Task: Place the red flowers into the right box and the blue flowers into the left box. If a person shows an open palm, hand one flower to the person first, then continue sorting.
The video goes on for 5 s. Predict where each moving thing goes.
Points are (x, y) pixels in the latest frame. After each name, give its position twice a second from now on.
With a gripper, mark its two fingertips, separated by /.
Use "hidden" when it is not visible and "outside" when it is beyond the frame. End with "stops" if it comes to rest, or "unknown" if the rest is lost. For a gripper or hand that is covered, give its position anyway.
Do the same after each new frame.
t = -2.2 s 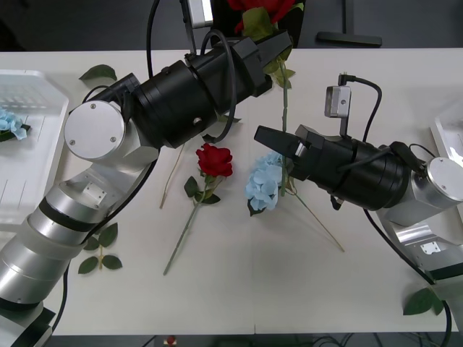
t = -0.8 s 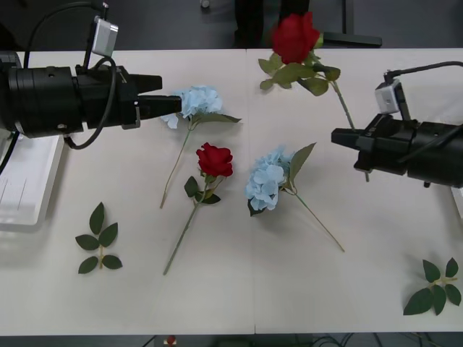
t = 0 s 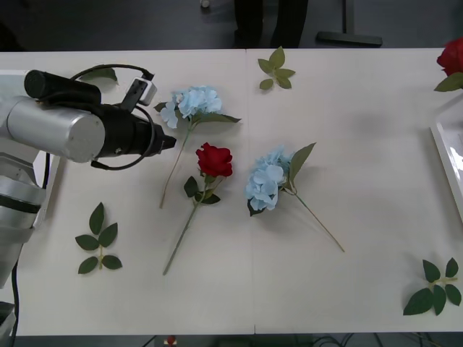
red rose with light green leaves: (457, 74) hidden hidden hidden hidden (460, 160) stops
blue hydrangea: (194, 127) (194, 127) (194, 127) (194, 127) (194, 127) (188, 119) (42, 67) hidden (1, 94) (7, 108) (7, 108)
robot's left gripper: (172, 141)/(139, 127) (191, 159)/(160, 143) (206, 148)/(175, 132) (207, 148)/(182, 134) (193, 147)/(186, 143) (180, 136)/(180, 136) (47, 93)/(47, 93) outside outside outside (6, 119)/outside
robot's right gripper: outside outside outside outside outside outside (454, 170)/outside (376, 212)/(395, 173) (340, 228)/(367, 197) (296, 228)/(323, 198) (281, 222)/(307, 195)

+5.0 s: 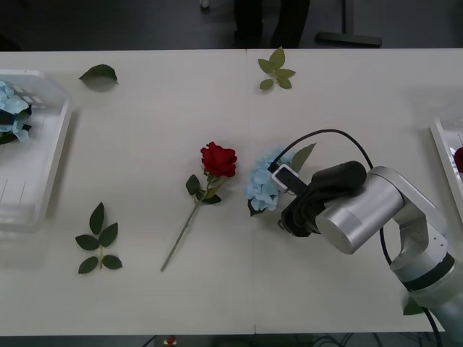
blue hydrangea: (284, 188) (287, 175) (291, 162) (288, 143) (263, 99) (237, 54) (227, 58) (226, 54) stops
robot's left gripper: (6, 119)/outside (151, 162)/(120, 138) (207, 192)/(181, 166) (211, 185)/(184, 162) (174, 171)/(157, 148) (237, 194)/(219, 161) (262, 158)/(236, 124) (225, 180)/(202, 150) (191, 147)/(170, 118) (230, 150)/(208, 120) (241, 142)/(231, 129)
robot's right gripper: (281, 222)/(307, 195) (278, 211)/(295, 195) (287, 202)/(287, 202) (290, 159)/(290, 158) (253, 100)/(253, 100) (230, 65)/(230, 64) (218, 71)/(218, 71) stops

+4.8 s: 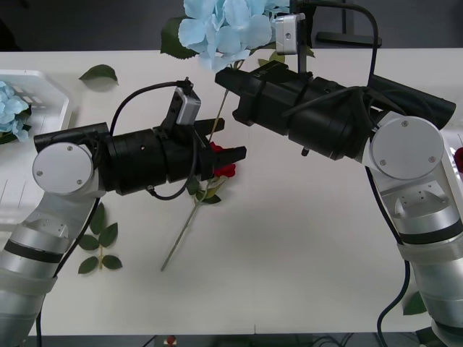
robot's left gripper: (243, 148)/(226, 125) (237, 137)/(237, 136) (238, 136)/(238, 135) (149, 111)/(148, 110) outside outside outside outside outside (148, 169)/(115, 146) (199, 206)/(172, 176)
robot's right gripper: (217, 71)/(217, 70) (218, 69)/(218, 68) (208, 67)/(232, 59) (203, 69)/(236, 57) (212, 100)/(239, 86) (224, 110)/(245, 90) (236, 116)/(254, 92) (262, 128)/(275, 100) (265, 133)/(277, 101) (265, 134)/(277, 101) (269, 135)/(280, 103)

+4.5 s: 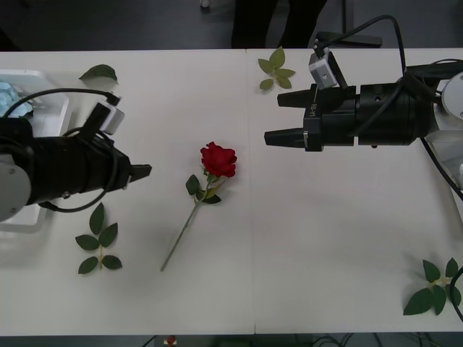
red rose with dark green leaves: (203, 191) (203, 191) (203, 191) (201, 191) (195, 190) (178, 160) (174, 118) (187, 65) (228, 29) (257, 29) (258, 30)
robot's left gripper: (148, 169)/(115, 146) (199, 206)/(172, 176) (218, 197)/(192, 170) (212, 189)/(202, 180) (208, 184)/(208, 184) (190, 157)/(190, 157) (178, 119)/(178, 119) (195, 46)/(195, 46) outside outside outside
robot's right gripper: (265, 134)/(277, 101) (269, 135)/(280, 103) (274, 135)/(285, 103) (274, 135)/(285, 102) (274, 135)/(284, 102) (274, 135)/(285, 102) (274, 135)/(285, 102) (279, 135)/(288, 107) (281, 160)/(288, 142) (253, 151)/(263, 135) (247, 125)/(256, 113)

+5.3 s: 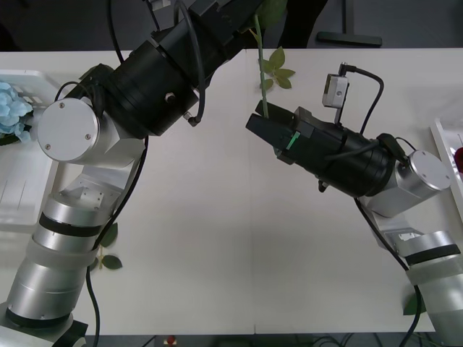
red rose with dark green leaves: (258, 30) (258, 30) (267, 28) (280, 22) (293, 16) (307, 10) (305, 8) (300, 7) (290, 5) (285, 4) (281, 3)
robot's left gripper: outside outside outside (235, 10)/(223, 26) (174, 25)/(173, 41) stops
robot's right gripper: (248, 116)/(256, 104) (251, 110)/(253, 107) (252, 108)/(252, 108) (258, 102)/(258, 102) (287, 57)/(288, 57) (289, 29)/(290, 29) (281, 27)/(281, 27) (276, 29)/(276, 29) (268, 23)/(268, 23) (265, 15)/(265, 15) (263, 12)/(263, 12)

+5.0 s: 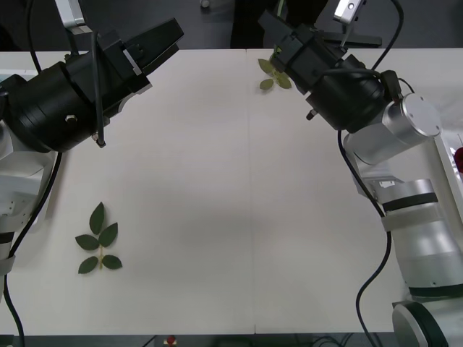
robot's left gripper: (175, 25)/(173, 41) (175, 25)/(173, 40) (175, 25)/(173, 40) (176, 25)/(174, 40) (177, 26)/(174, 39) (177, 26)/(174, 39) (177, 26)/(174, 39) (177, 26)/(174, 39) (177, 25)/(174, 39) (177, 26)/(175, 39) (194, 78)/(182, 73)
robot's right gripper: (263, 12)/(263, 12) outside outside outside outside outside outside outside outside (258, 60)/(277, 42) (298, 132)/(309, 111)

